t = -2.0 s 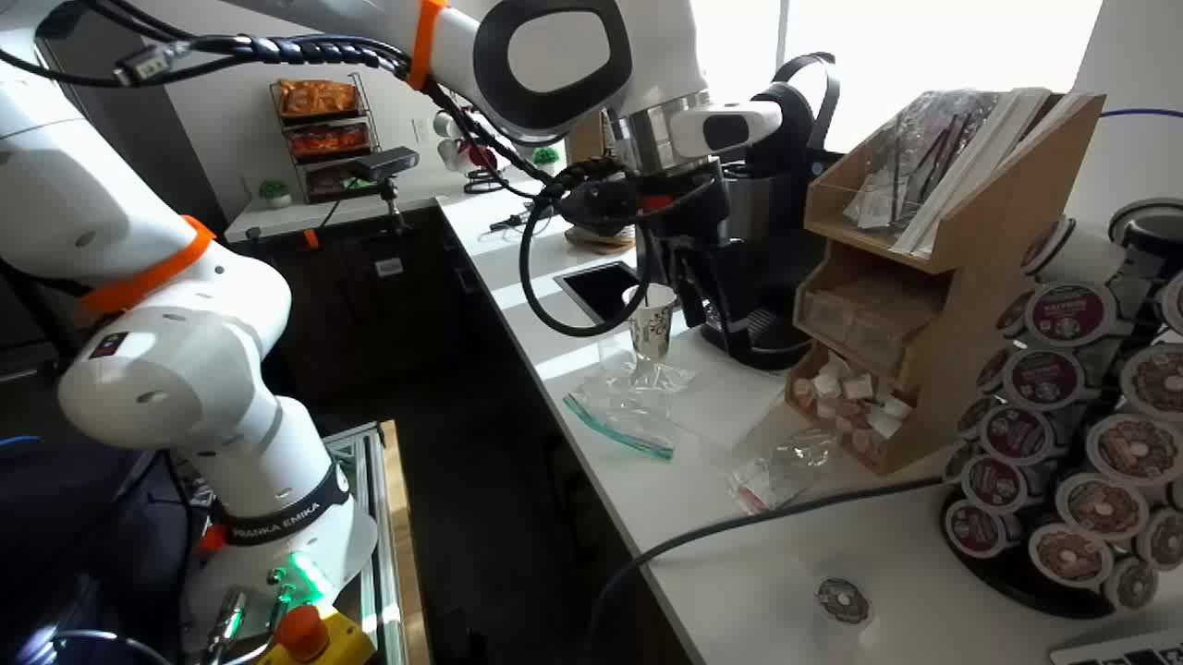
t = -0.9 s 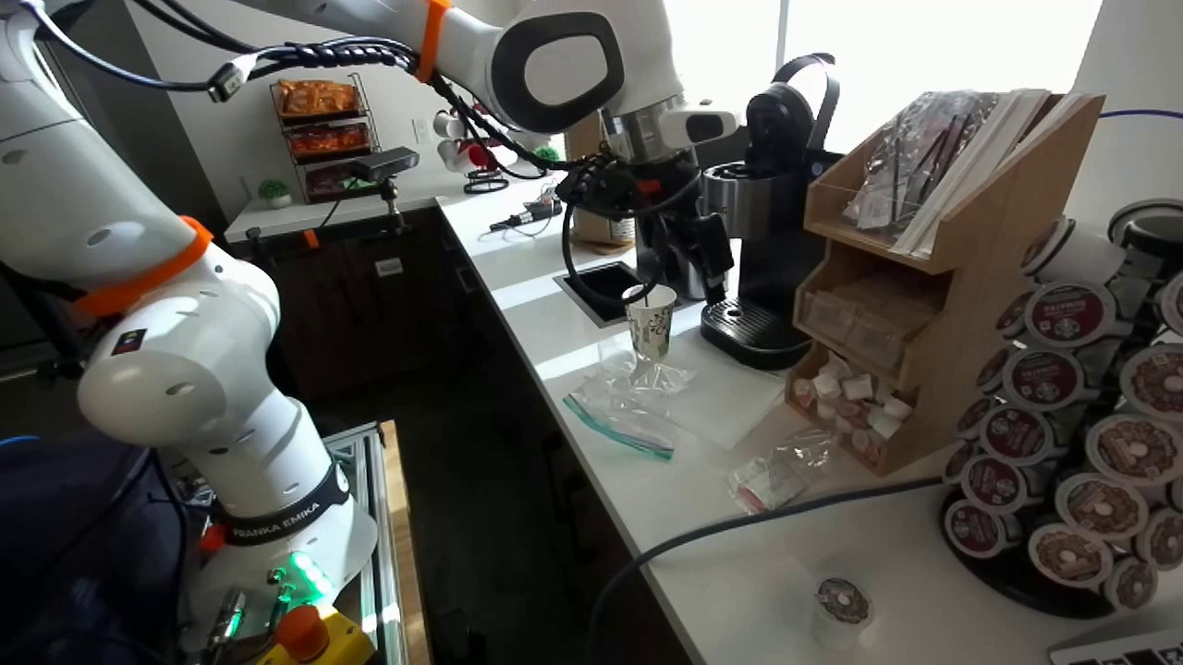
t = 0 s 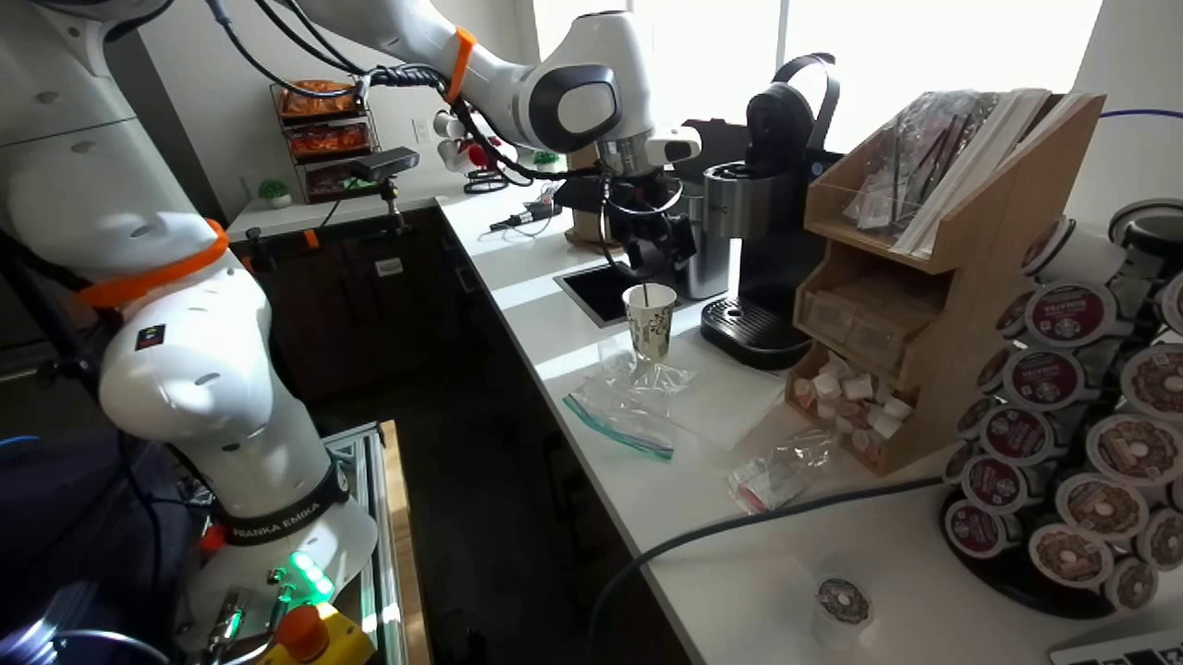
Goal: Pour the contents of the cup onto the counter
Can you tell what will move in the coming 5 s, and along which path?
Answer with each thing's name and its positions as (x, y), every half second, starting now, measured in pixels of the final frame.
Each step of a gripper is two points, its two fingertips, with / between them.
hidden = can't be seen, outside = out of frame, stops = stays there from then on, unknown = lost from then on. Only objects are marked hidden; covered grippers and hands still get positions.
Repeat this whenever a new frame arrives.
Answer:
gripper: (680, 282)/(640, 270) (674, 286)/(638, 272) (673, 285)/(637, 271) (663, 280)/(631, 268) (661, 288)/(638, 278) (667, 288)/(645, 277) (666, 286)/(642, 273) (656, 288)/(649, 283) (656, 286)/(649, 282) (663, 286)/(640, 274) (665, 275)/(635, 262)

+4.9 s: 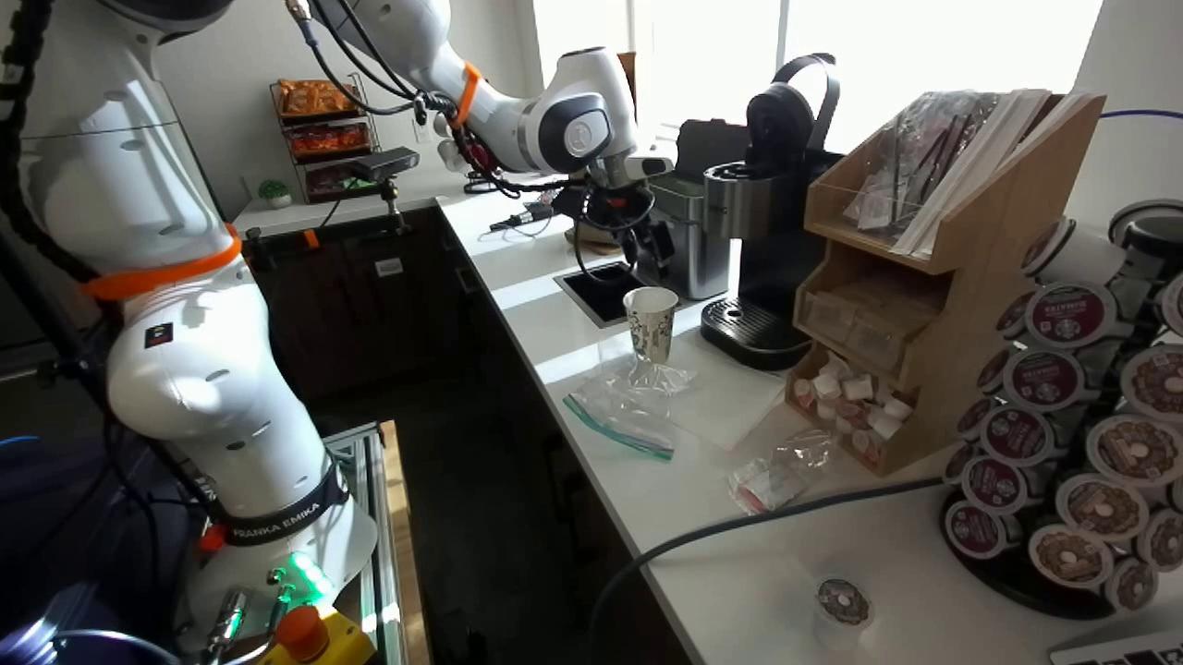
patterned paper cup: (651, 325) (651, 325) (651, 325) (651, 325) (651, 325) (658, 323) (660, 309) (644, 285) (622, 279) (612, 275) (612, 275)
gripper: (665, 277)/(635, 263) (668, 270)/(636, 258) (669, 279)/(638, 266) (681, 302)/(651, 287) (694, 319)/(666, 303) (686, 327)/(676, 320) (680, 306)/(679, 306) (663, 274)/(662, 274) (639, 262)/(637, 262) stops

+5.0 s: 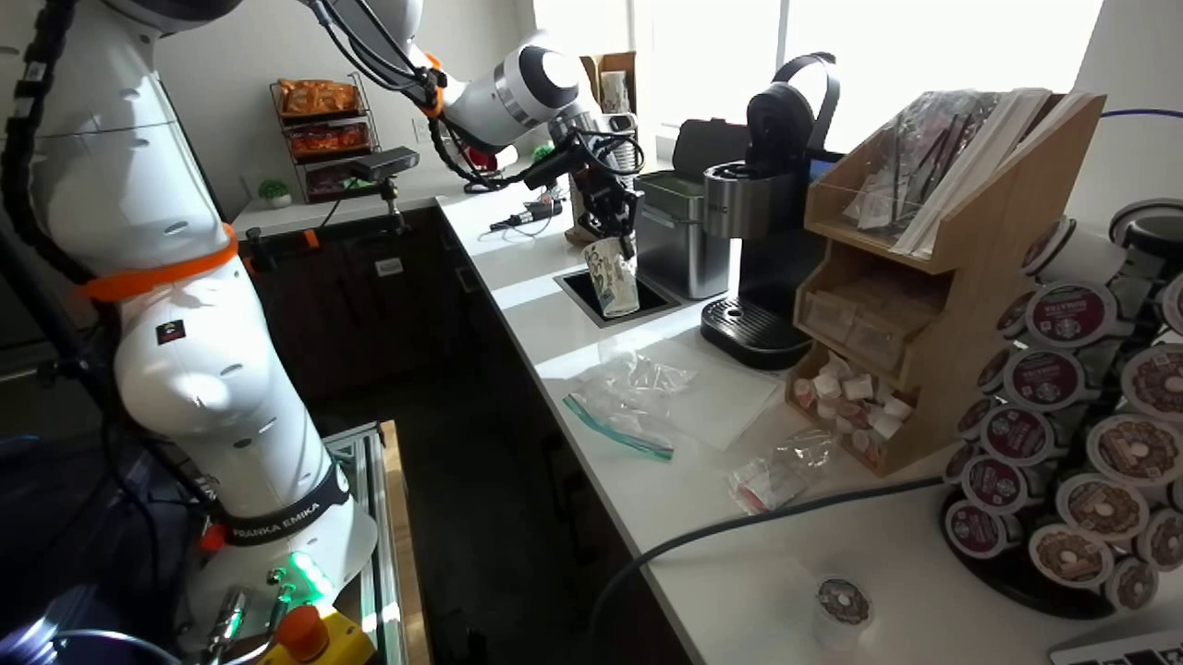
patterned paper cup: (612, 275) (603, 278) (606, 276) (614, 273) (614, 263) (612, 251) (611, 239) (614, 232) (618, 225) (623, 218) (628, 211)
gripper: (633, 258)/(631, 258) (622, 259)/(620, 260) (627, 257)/(625, 258) (635, 258)/(633, 259) (635, 245)/(633, 246) (634, 234)/(632, 235) (631, 223)/(630, 225) (634, 218)/(632, 219) (636, 212)/(634, 213) (638, 207)/(636, 208) (642, 200)/(641, 201)

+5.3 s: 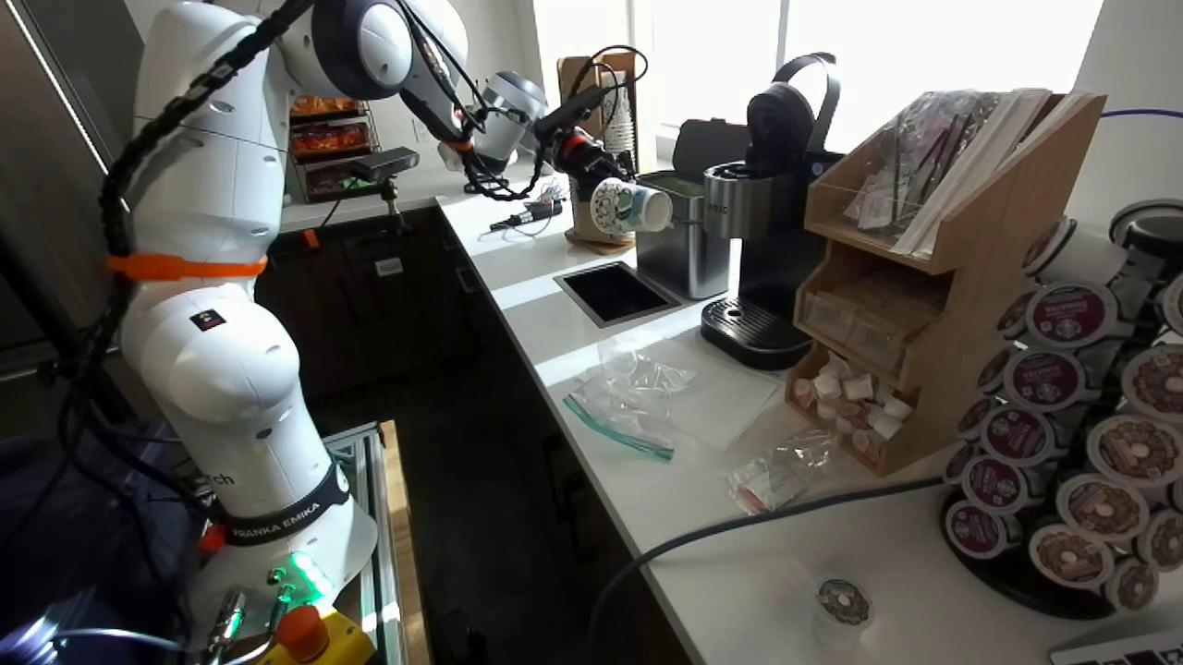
patterned paper cup: (630, 207) (634, 200) (641, 183) (640, 169) (638, 158) (627, 146) (614, 139) (607, 148) (618, 164) (641, 181) (657, 179)
gripper: (642, 197)/(641, 198) (647, 191)/(645, 192) (653, 173)/(652, 174) (649, 160)/(648, 161) (648, 148)/(647, 149) (645, 140)/(644, 141) (629, 129)/(628, 130) (626, 136)/(624, 137) (638, 153)/(637, 155) (657, 171)/(655, 173) (668, 168)/(667, 170)

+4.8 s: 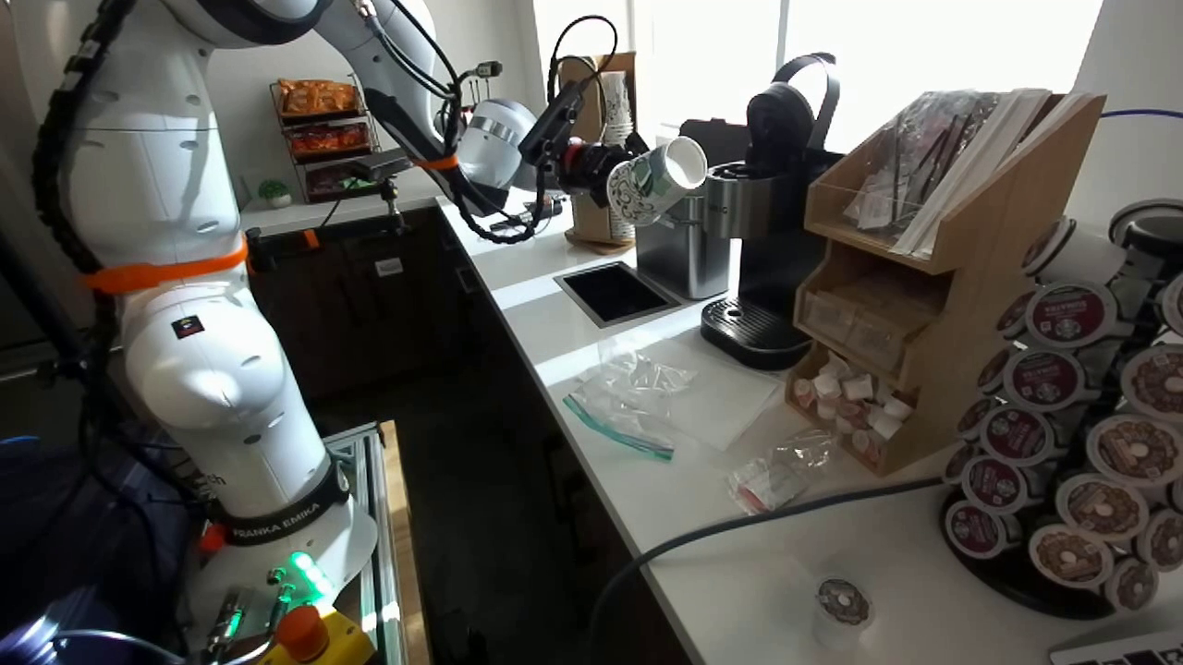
patterned paper cup: (654, 181) (660, 174) (665, 155) (662, 131) (659, 106) (658, 91) (658, 91) (657, 92) (642, 117) (640, 159) (649, 198)
gripper: (666, 168)/(665, 170) (668, 165)/(668, 166) (672, 149)/(671, 151) (673, 134)/(672, 135) (667, 109)/(667, 110) (664, 97)/(663, 98) (664, 98)/(664, 99) (666, 96)/(665, 97) (659, 109)/(658, 110) (655, 134)/(654, 137) (668, 173)/(667, 176)

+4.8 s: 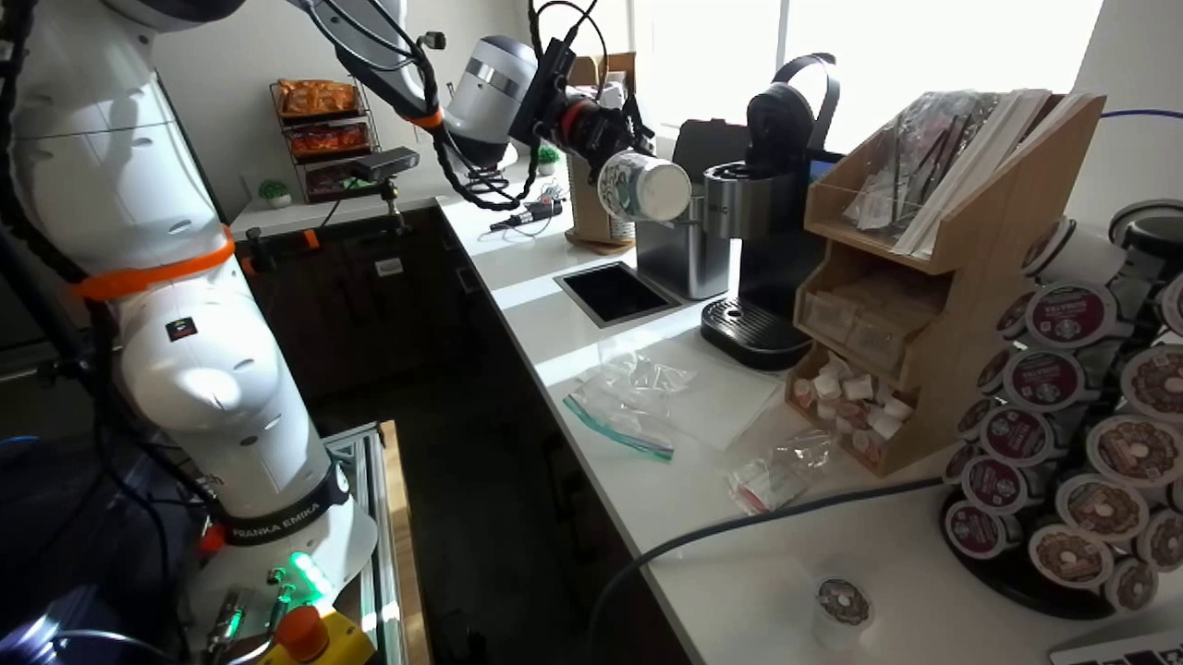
patterned paper cup: (641, 187) (661, 216) (665, 227) (652, 238) (644, 250) (636, 263) (628, 275) (628, 283) (627, 290) (626, 299) (620, 321)
gripper: (662, 160)/(660, 163) (676, 187)/(675, 189) (679, 198)/(678, 200) (668, 212)/(667, 213) (660, 231)/(659, 231) (656, 246)/(655, 246) (646, 264)/(644, 264) (641, 271)/(640, 270) (641, 279)/(640, 278) (640, 287)/(638, 287) (634, 303)/(632, 303)

